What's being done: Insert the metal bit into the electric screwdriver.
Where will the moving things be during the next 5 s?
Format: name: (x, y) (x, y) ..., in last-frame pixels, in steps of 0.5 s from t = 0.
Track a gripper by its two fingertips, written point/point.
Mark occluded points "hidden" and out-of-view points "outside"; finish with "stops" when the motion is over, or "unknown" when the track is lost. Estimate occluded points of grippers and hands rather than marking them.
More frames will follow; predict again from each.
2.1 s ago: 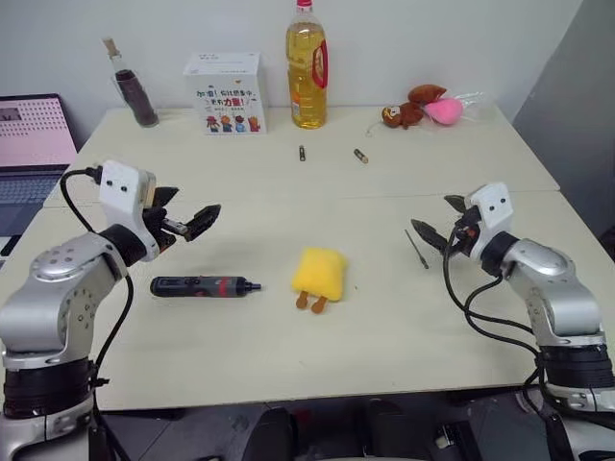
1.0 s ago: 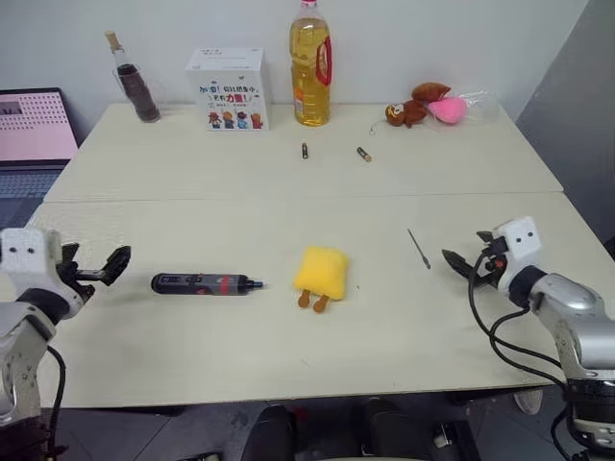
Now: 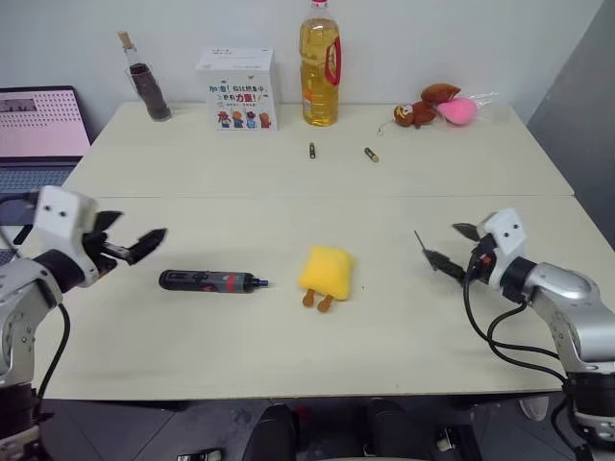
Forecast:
yellow plush toy: (327, 275) (320, 269) (316, 262) (349, 220) (387, 171) (417, 134) (415, 145) (417, 147) (421, 147) stops
left gripper: (123, 213)/(166, 230) (196, 231)/(218, 267) (244, 249)/(250, 298) (248, 241)/(255, 290) (252, 231)/(262, 280) (255, 224)/(268, 272) (251, 223)/(265, 270) (230, 235)/(232, 281) (225, 255)/(215, 299) (227, 271)/(225, 306) (233, 274)/(233, 306)
right gripper: (452, 225)/(423, 250) (383, 233)/(369, 271) (326, 242)/(323, 286) (354, 202)/(349, 236) (392, 157)/(382, 185) (422, 121)/(406, 145) (418, 123)/(395, 148) (388, 191)/(363, 222) (356, 263)/(339, 305) (351, 265)/(331, 308) (351, 263)/(331, 305)

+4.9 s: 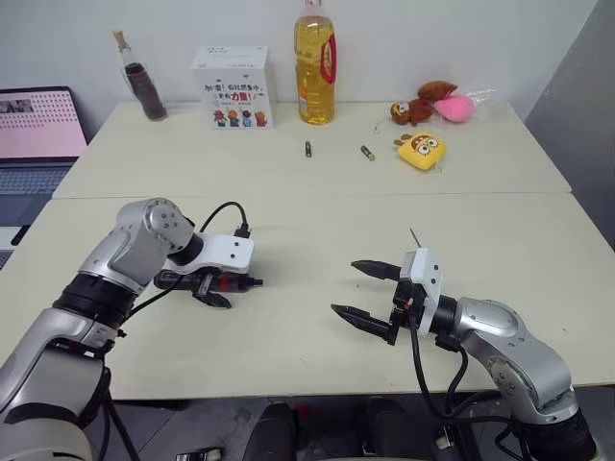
black electric screwdriver: (207, 281) (211, 281) (242, 267) (324, 224) (325, 234) (323, 241) (331, 240) (339, 239) (337, 241) (336, 240) (339, 231)
metal bit: (422, 249) (423, 249) (430, 250) (422, 248) (421, 248) (418, 249) (414, 249) (410, 250) (403, 227) (395, 169) (386, 128)
left gripper: (231, 274)/(232, 307) (242, 273)/(241, 299) (269, 247)/(275, 265) (331, 193)/(344, 211) (328, 201)/(344, 215) (325, 208)/(343, 222) (332, 208)/(350, 222) (339, 208)/(357, 222) (337, 211)/(355, 224) (335, 210)/(353, 224) (339, 200)/(357, 212)
right gripper: (351, 263)/(331, 305) (352, 262)/(332, 304) (357, 240)/(335, 282) (388, 173)/(354, 208) (429, 194)/(394, 220) (433, 220)/(406, 239) (423, 230)/(405, 244) (414, 241)/(403, 249) (407, 222)/(399, 227) (399, 164)/(394, 169) (388, 124)/(384, 128)

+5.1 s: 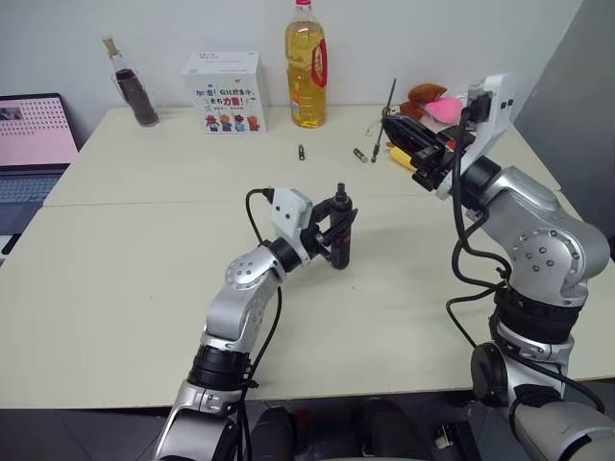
black electric screwdriver: (340, 229) (352, 231) (354, 233) (354, 233) (354, 233) (354, 233) (354, 233) (354, 233) (355, 234) (362, 237) (364, 237)
metal bit: (384, 121) (371, 139) (367, 147) (365, 152) (361, 154) (357, 155) (361, 152) (361, 156) (362, 160) (365, 163) (374, 162)
left gripper: (340, 198)/(357, 209) (352, 201)/(371, 214) (353, 204)/(372, 216) (353, 204)/(372, 216) (353, 204)/(372, 216) (353, 204)/(372, 216) (353, 204)/(373, 216) (353, 205)/(372, 218) (355, 205)/(373, 219) (366, 207)/(384, 224) (369, 207)/(386, 225)
right gripper: (386, 116)/(381, 120) (372, 135)/(369, 140) (369, 143)/(365, 147) (367, 147)/(363, 152) (363, 150)/(359, 155) (358, 151)/(355, 156) (362, 148)/(359, 153) (363, 151)/(359, 156) (364, 156)/(360, 161) (366, 159)/(362, 164) (375, 159)/(371, 164)

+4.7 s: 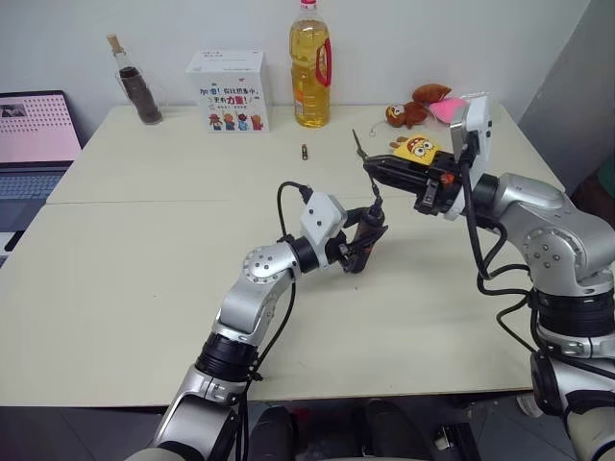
metal bit: (366, 164) (379, 160) (379, 162) (379, 161) (382, 164) (384, 168) (378, 164) (377, 165) (375, 169) (378, 170) (376, 178)
left gripper: (371, 208)/(388, 227) (367, 206)/(384, 224) (365, 206)/(382, 223) (365, 206)/(382, 222) (361, 206)/(379, 222) (356, 207)/(374, 224) (361, 209)/(379, 228) stops
right gripper: (366, 160)/(363, 165) (381, 158)/(377, 163) (380, 159)/(377, 164) (380, 158)/(377, 164) (384, 161)/(380, 166) (385, 165)/(382, 170) (379, 160)/(375, 166) (377, 165)/(374, 170) (374, 183)/(371, 188) (375, 183)/(372, 189) (373, 190)/(370, 195)

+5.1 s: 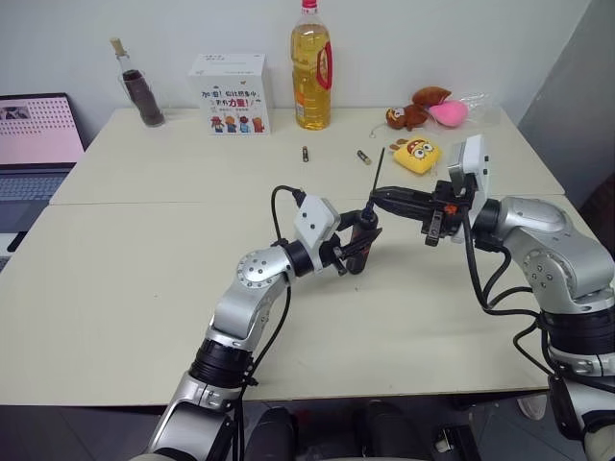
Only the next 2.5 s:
yellow plush toy: (416, 154) (416, 154) (411, 151) (429, 151) (425, 149) (417, 148)
black electric screwdriver: (362, 240) (361, 239) (333, 220) (239, 226) (253, 239) (249, 240)
metal bit: (376, 181) (375, 178) (349, 154) (298, 196) (322, 234) (317, 235)
left gripper: (364, 211)/(382, 229) (363, 209)/(381, 227) (337, 191)/(353, 208) (261, 202)/(270, 226) (282, 226)/(289, 251) (229, 199)/(234, 240)
right gripper: (373, 192)/(370, 197) (377, 181)/(371, 197) (408, 163)/(386, 195) (400, 218)/(375, 264) (395, 225)/(366, 265) (406, 223)/(385, 265)

